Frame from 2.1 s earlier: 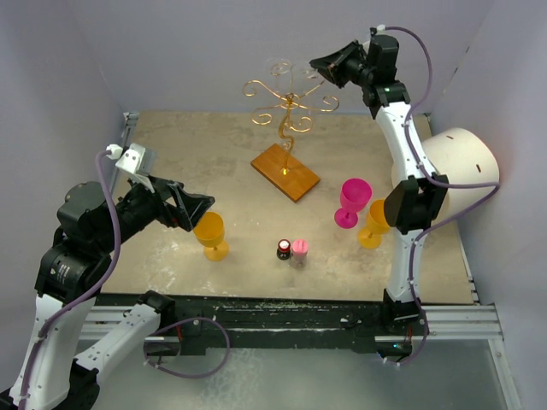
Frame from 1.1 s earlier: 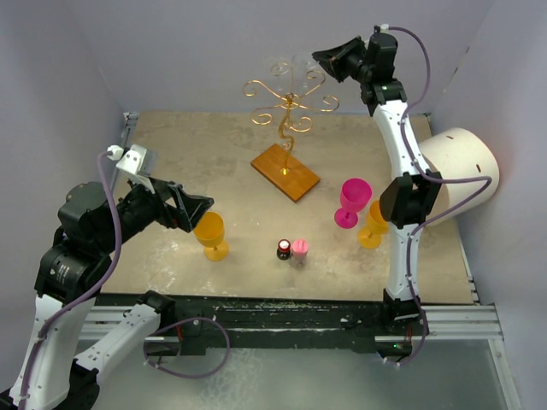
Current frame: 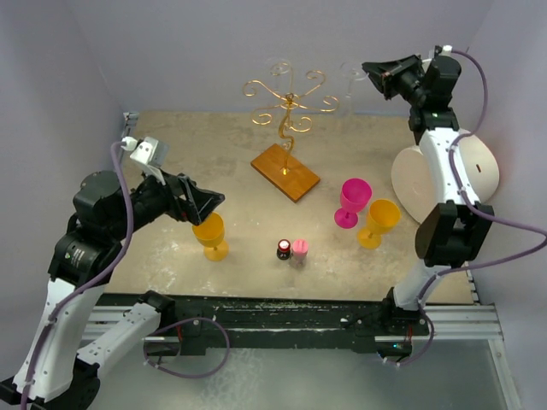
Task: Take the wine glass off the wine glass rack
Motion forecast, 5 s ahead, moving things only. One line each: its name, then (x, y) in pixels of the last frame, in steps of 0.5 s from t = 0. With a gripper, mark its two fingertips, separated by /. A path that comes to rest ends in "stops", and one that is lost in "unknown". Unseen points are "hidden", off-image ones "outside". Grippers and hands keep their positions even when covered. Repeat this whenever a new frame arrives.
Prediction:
clear champagne flute: (348, 100) (347, 122) (341, 134) (338, 140) (338, 139) (338, 138) (338, 138) (339, 136) (336, 134) (329, 132) (327, 134)
robot's left gripper: (198, 182)/(224, 194) (229, 178)/(247, 184) (261, 180)/(272, 176) (283, 176)/(294, 170) (298, 171)/(308, 163) (310, 159)/(314, 153) (311, 163)/(315, 155) (313, 160)/(314, 152) (311, 156)/(309, 149) (306, 147)/(303, 144) (303, 147)/(302, 145)
robot's right gripper: (365, 66)/(365, 66) (367, 90)/(367, 90) (363, 109)/(363, 109) (366, 105)/(366, 105) (367, 103)/(367, 103) (367, 104)/(367, 104) (368, 101)/(368, 101) (369, 99)/(369, 99) (375, 99)/(375, 99) (375, 106)/(375, 106) (373, 108)/(373, 108)

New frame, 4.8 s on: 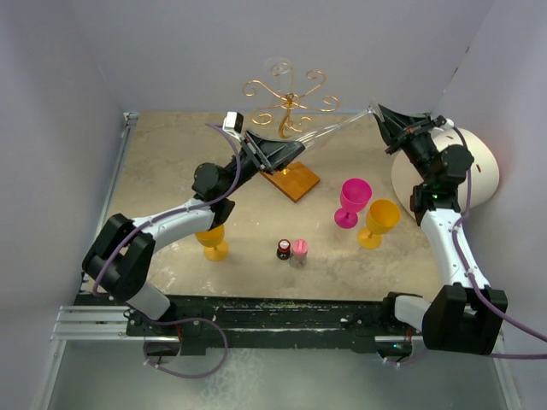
clear champagne flute: (327, 133) (327, 137) (327, 148) (316, 150) (295, 157) (261, 173) (235, 188) (231, 196) (225, 205) (223, 210) (222, 209)
robot's left gripper: (303, 146)/(301, 144) (304, 148)/(303, 147) (303, 152)/(303, 151) (297, 153)/(297, 152) (271, 155)/(271, 154) (239, 167)/(241, 167) (229, 182)/(232, 182) (233, 189)/(236, 189) (230, 198)/(232, 198) (227, 201)/(233, 202) (211, 173)/(242, 175)
robot's right gripper: (374, 108)/(374, 108) (373, 107)/(368, 113) (372, 105)/(359, 127) (367, 111)/(362, 135) (371, 122)/(380, 142) (387, 128)/(404, 144) (394, 129)/(416, 144) (392, 131)/(416, 145) (387, 133)/(411, 146) (382, 133)/(408, 144) (362, 133)/(387, 140)

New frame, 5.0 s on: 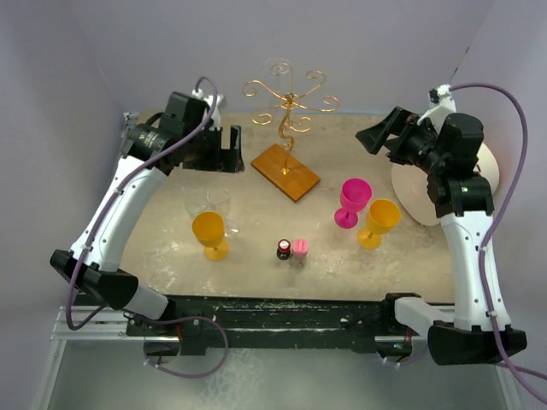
robot's left gripper: (212, 166)/(243, 168) (232, 83)/(261, 85) (252, 56)/(276, 55) (258, 62)/(277, 59) (265, 64)/(276, 62) (273, 64)/(281, 62) (275, 61)/(277, 60) (274, 59)/(275, 58) (275, 58)/(275, 57) (277, 54)/(277, 53) (280, 55)/(280, 55)
robot's right gripper: (359, 134)/(384, 141) (340, 121)/(363, 131) (330, 104)/(343, 116) (330, 103)/(340, 115) (331, 103)/(340, 113) (331, 102)/(340, 113) (331, 102)/(341, 112) (334, 100)/(344, 110) (336, 97)/(347, 108) (338, 93)/(352, 106) (339, 91)/(356, 105)

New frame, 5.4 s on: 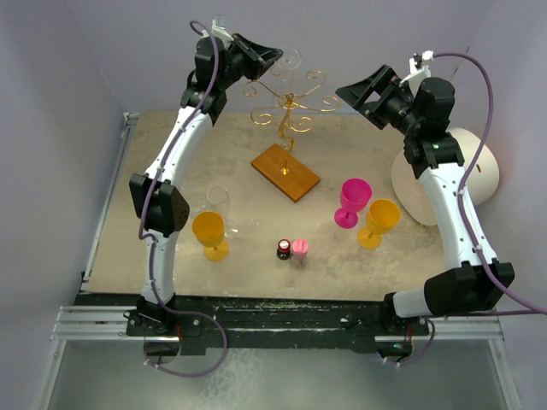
clear champagne flute: (284, 84) (271, 82) (256, 80) (233, 78) (183, 75) (162, 99) (168, 120) (185, 139) (213, 137) (229, 137) (235, 138)
robot's left gripper: (280, 52)/(280, 52) (271, 56)/(271, 55) (257, 52)/(257, 51) (232, 46)/(232, 46) (176, 42)/(176, 42) (146, 69)/(146, 68) (149, 94)/(149, 94) (164, 111)/(164, 110) (192, 108)/(192, 107) (200, 106)/(200, 105) (197, 108)/(197, 108)
robot's right gripper: (339, 91)/(357, 105) (340, 91)/(357, 105) (339, 93)/(357, 107) (340, 96)/(359, 109) (341, 99)/(361, 109) (322, 109)/(343, 116) (292, 129)/(310, 132) (277, 152)/(289, 156) (247, 161)/(249, 164) (256, 161)/(253, 164) (265, 160)/(261, 160)

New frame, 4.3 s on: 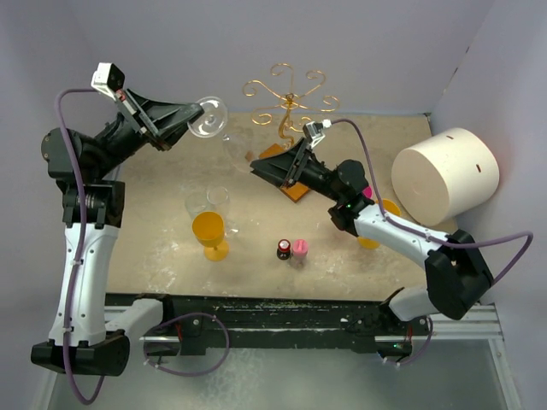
clear champagne flute: (227, 137) (232, 138) (239, 139) (248, 141) (268, 141) (295, 164) (301, 190) (309, 204) (324, 213) (334, 217) (332, 218)
robot's left gripper: (200, 106)/(199, 105) (199, 108)/(199, 108) (193, 104)/(192, 104) (192, 104)/(188, 102) (201, 124)/(184, 112) (171, 122)/(181, 117) (133, 118)/(160, 117) (130, 120)/(162, 120) (125, 123)/(163, 127) stops
robot's right gripper: (252, 163)/(251, 167) (261, 159)/(256, 161) (274, 156)/(271, 155) (287, 157)/(287, 157) (312, 160)/(312, 160) (329, 180)/(329, 180) (325, 199)/(325, 199) (320, 199)/(320, 199) (328, 201)/(328, 201) (330, 208)/(330, 208) (326, 210)/(329, 209)

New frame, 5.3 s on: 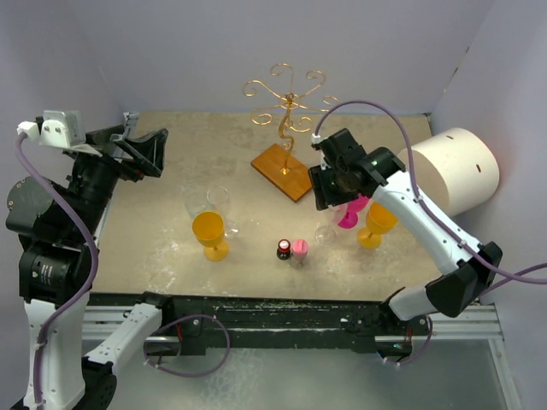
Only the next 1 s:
robot's left gripper: (126, 123)/(165, 127) (148, 127)/(182, 126) (146, 135)/(181, 135)
robot's right gripper: (319, 206)/(335, 201) (349, 161)/(383, 158) (448, 159)/(494, 160)

